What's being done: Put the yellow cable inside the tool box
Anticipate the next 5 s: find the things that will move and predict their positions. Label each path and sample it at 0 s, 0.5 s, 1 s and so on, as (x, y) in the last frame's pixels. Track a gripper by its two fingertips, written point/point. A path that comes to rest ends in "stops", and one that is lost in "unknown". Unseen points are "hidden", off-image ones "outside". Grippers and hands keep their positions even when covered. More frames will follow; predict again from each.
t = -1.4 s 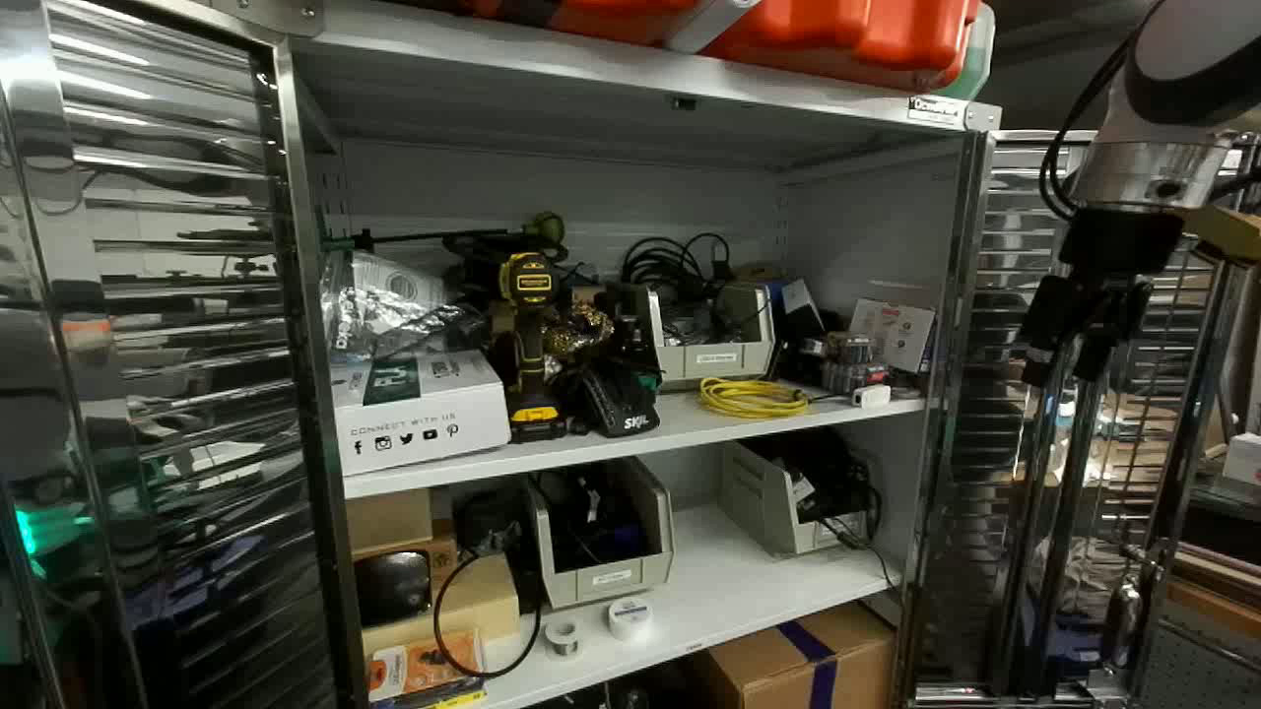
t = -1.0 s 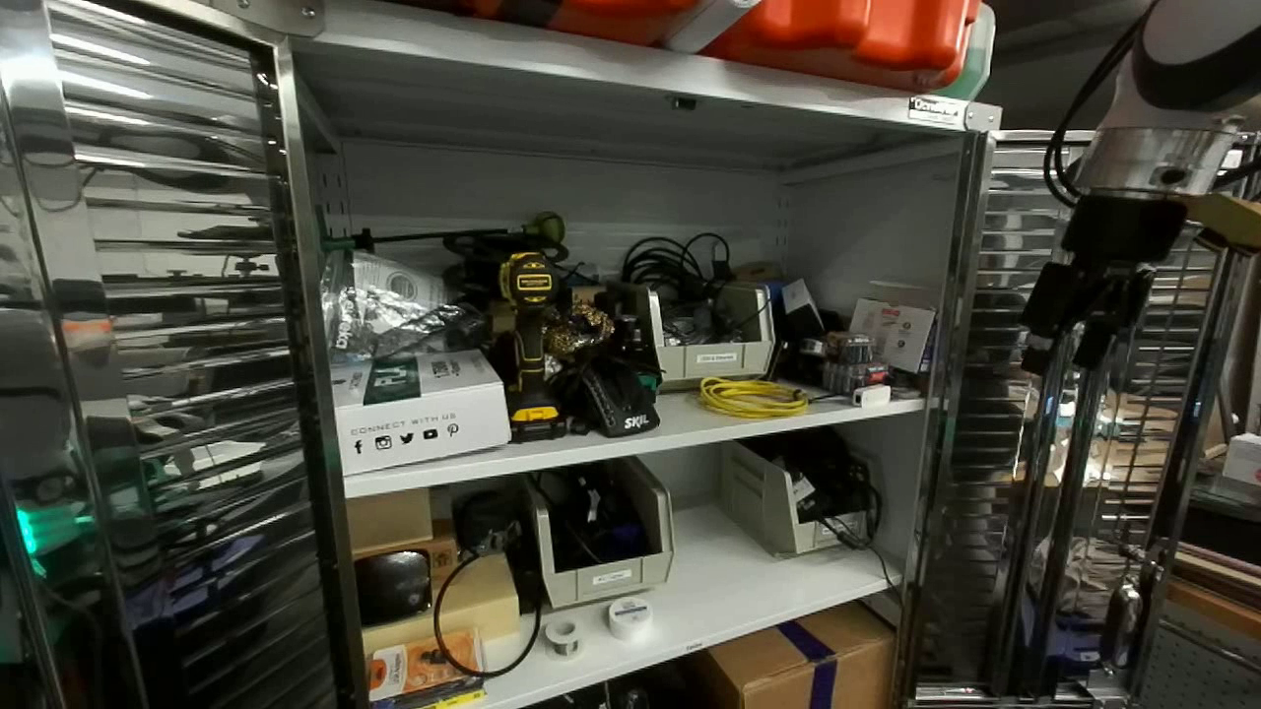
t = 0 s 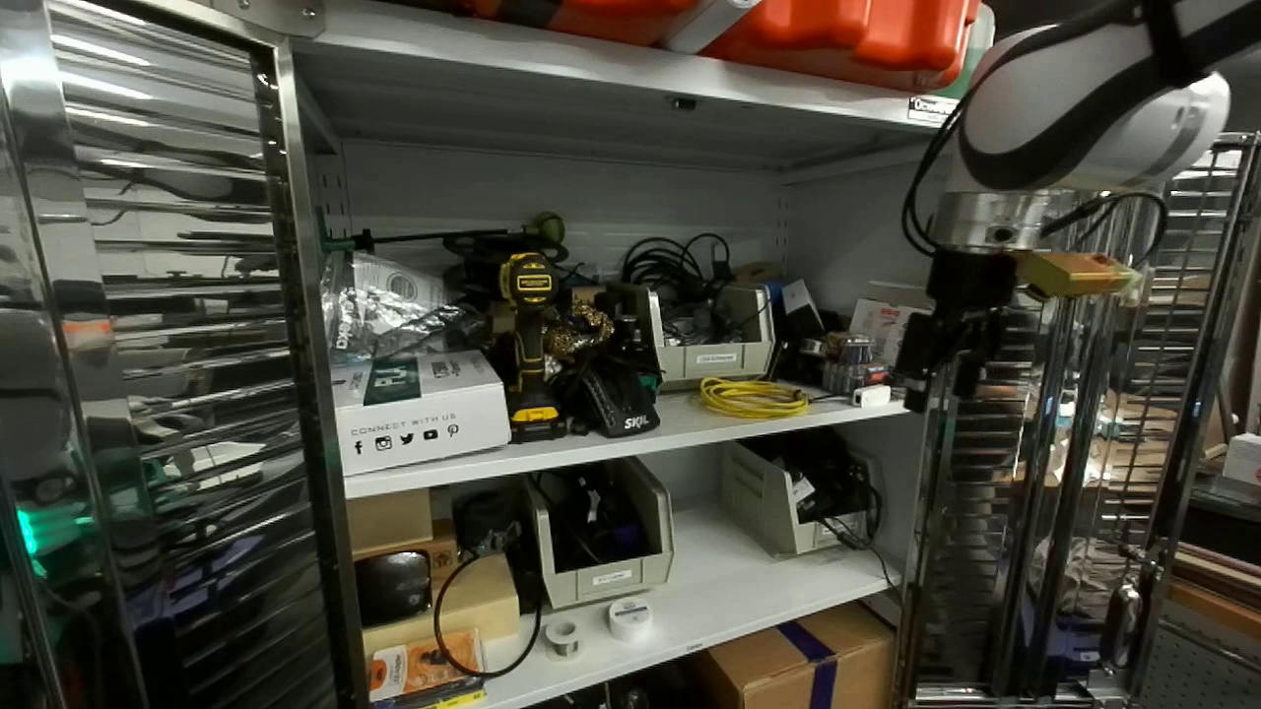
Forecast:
coiled yellow cable: (755, 398) (755, 398) (755, 398) (755, 398) (755, 398) (745, 402) (771, 371) (800, 337) (763, 313) (733, 279) (718, 274)
gripper: (960, 399)/(915, 412) (858, 382)/(803, 388) (833, 387)/(775, 385) (817, 398)/(760, 396) (818, 406)/(767, 406) (801, 410)/(783, 410) (830, 399)/(819, 400) (857, 330)/(846, 330) (821, 308)/(811, 307) (775, 287)/(766, 285) (783, 256)/(774, 254)

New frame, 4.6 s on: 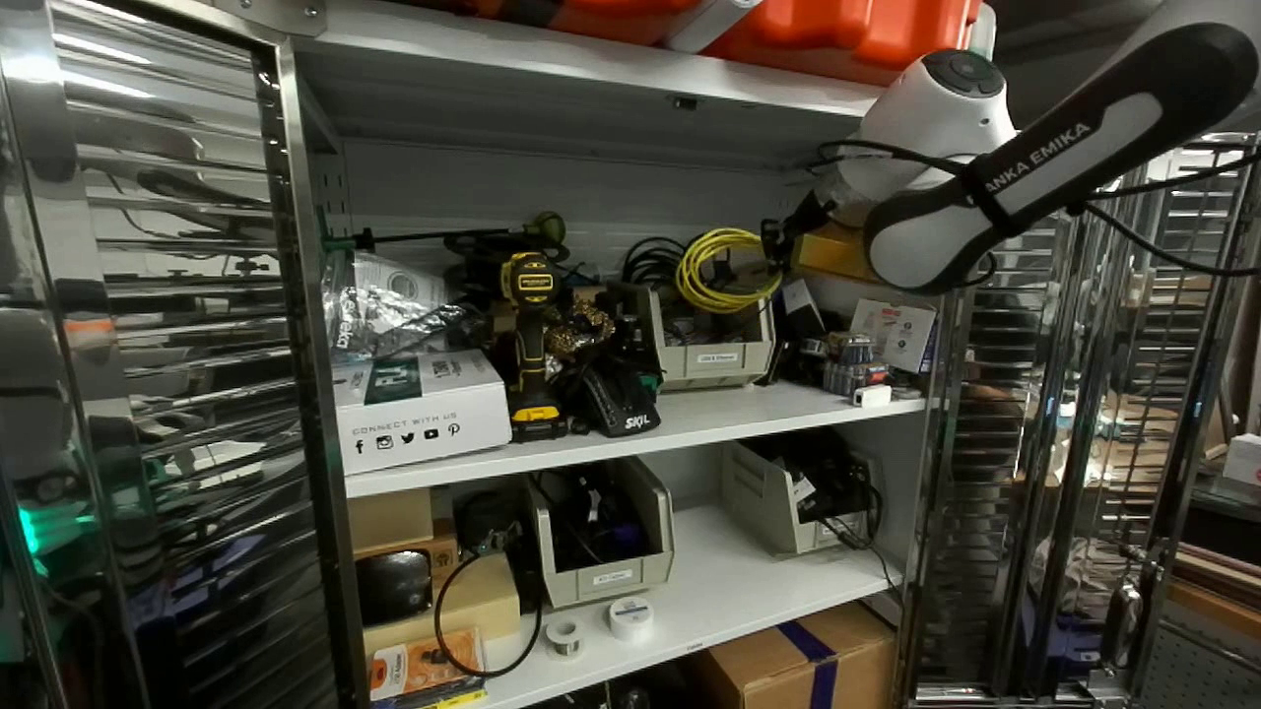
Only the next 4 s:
coiled yellow cable: (727, 272) (716, 275) (701, 288) (695, 300) (698, 311) stops
gripper: (780, 274)/(771, 272) (773, 265)/(764, 264) (738, 294)/(729, 294) (733, 297)/(724, 298) (743, 301)/(729, 305) (753, 286)/(709, 294) (761, 270)/(707, 273) (790, 325)/(732, 326) (892, 331)/(827, 344)

